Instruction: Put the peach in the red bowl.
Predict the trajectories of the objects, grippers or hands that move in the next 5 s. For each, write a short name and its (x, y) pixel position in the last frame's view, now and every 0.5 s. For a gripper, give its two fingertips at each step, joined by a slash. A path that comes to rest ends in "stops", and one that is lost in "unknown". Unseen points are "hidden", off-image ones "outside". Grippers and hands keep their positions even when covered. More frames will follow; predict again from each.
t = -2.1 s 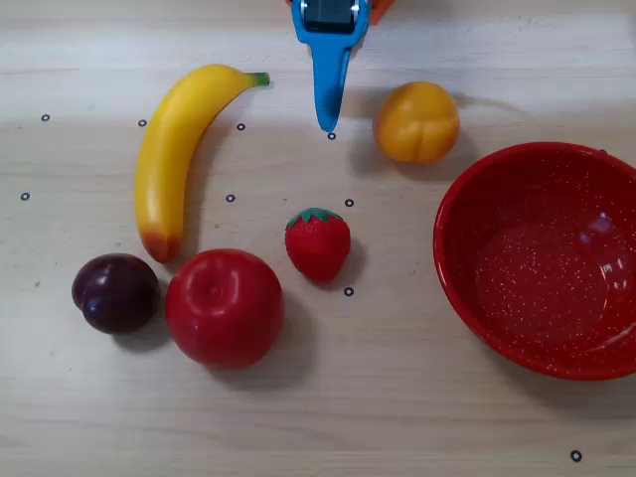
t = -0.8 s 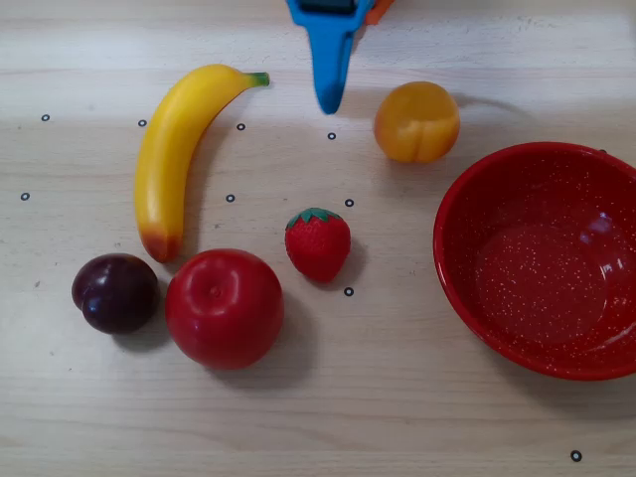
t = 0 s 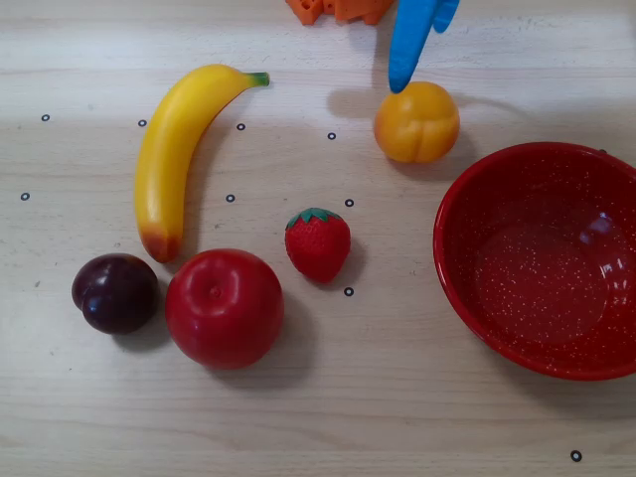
blue robot gripper: (396, 91)/(439, 31) (383, 120)/(422, 42) (412, 136)/(434, 56) (425, 170)/(427, 66) (421, 192)/(423, 74) (402, 201)/(416, 81) (399, 203)/(417, 85) (410, 215)/(423, 90) (404, 214)/(423, 91) (397, 213)/(422, 92) (397, 201)/(423, 96)

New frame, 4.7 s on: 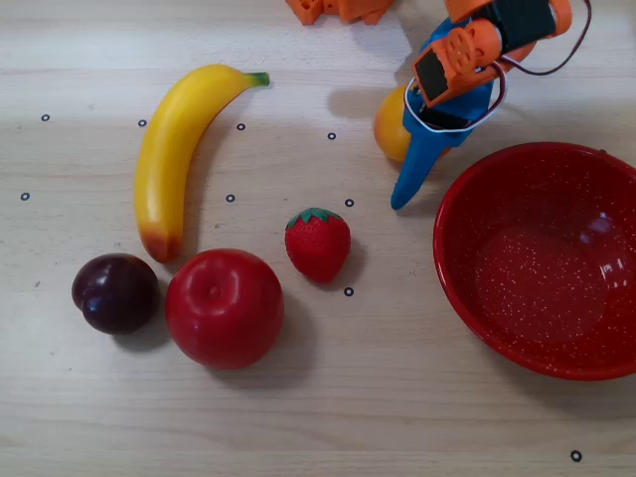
yellow-orange peach: (416, 123) (416, 129) (411, 130) (423, 95) (502, 64) (569, 113) (608, 210) (616, 287) (523, 280) (544, 289) (542, 291)
blue robot gripper: (396, 209)/(422, 92) (397, 195)/(424, 99) (393, 180)/(421, 101) (402, 150)/(425, 79) (504, 122)/(492, 66) (590, 149)/(543, 121) (634, 211)/(562, 215) (634, 223)/(555, 226) (594, 208)/(583, 204) (431, 130)/(428, 127) (408, 132)/(406, 128)

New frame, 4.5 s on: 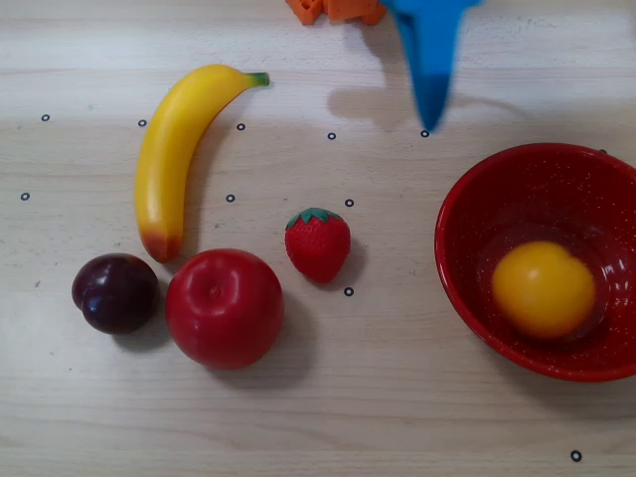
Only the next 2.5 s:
blue robot gripper: (431, 130)/(428, 127) (408, 132)/(406, 128) (385, 134)/(384, 129) (362, 136)/(362, 130) (361, 133)/(361, 127) (361, 130)/(361, 125)

